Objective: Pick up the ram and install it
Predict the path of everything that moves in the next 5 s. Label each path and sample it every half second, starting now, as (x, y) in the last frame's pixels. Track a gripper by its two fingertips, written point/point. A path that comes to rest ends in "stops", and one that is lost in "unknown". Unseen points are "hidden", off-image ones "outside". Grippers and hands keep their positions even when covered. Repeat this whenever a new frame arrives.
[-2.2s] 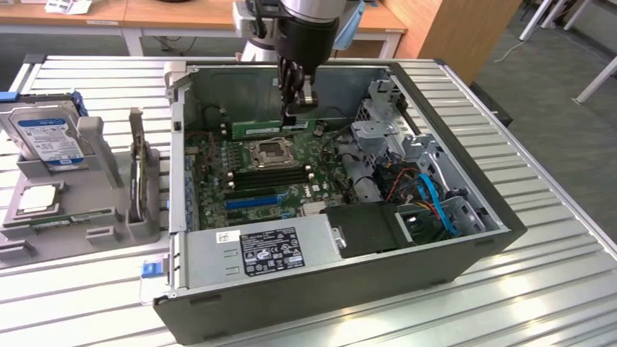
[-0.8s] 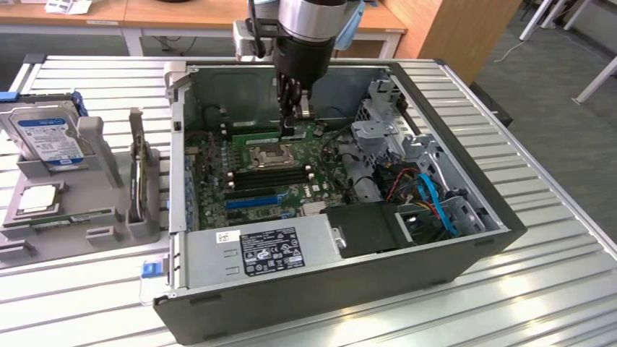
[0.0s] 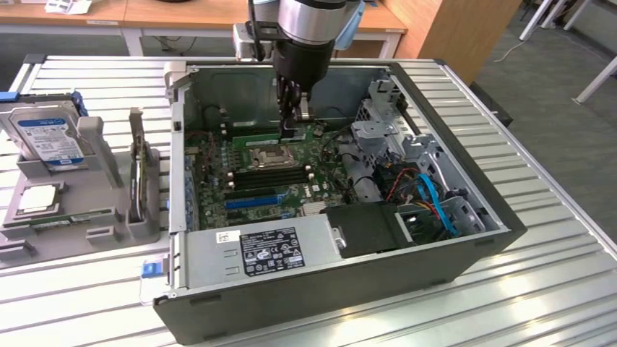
green RAM stick: (272, 141) (272, 141) (273, 142) (273, 142) (273, 144) (273, 145) (273, 146) (273, 147) (272, 152) (272, 156) (272, 160)
gripper: (285, 136)/(285, 136) (285, 136)/(285, 136) (285, 136)/(285, 137) (285, 138)/(286, 139) (286, 139)/(286, 140) (286, 140)/(286, 140) (285, 141)/(286, 142) (285, 144)/(285, 144) (285, 147)/(285, 148) (285, 151)/(285, 151) (284, 154)/(284, 154)

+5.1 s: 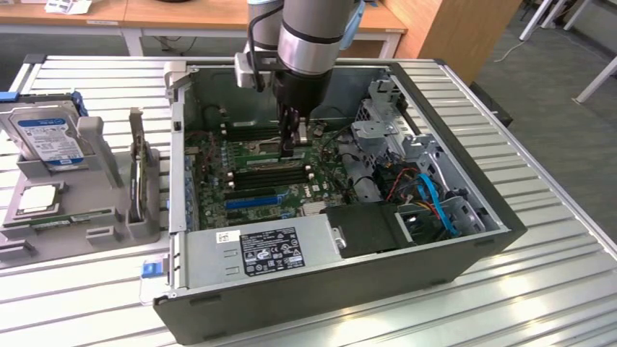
green RAM stick: (272, 161) (272, 163) (272, 165) (272, 166) (272, 167) (272, 168) (272, 168) (272, 170) stops
gripper: (284, 154)/(284, 155) (284, 157)/(284, 158) (284, 160)/(284, 160) (284, 160)/(284, 161) (284, 160)/(284, 161) (284, 161)/(284, 162) (284, 162)/(285, 162) (284, 164)/(284, 165) stops

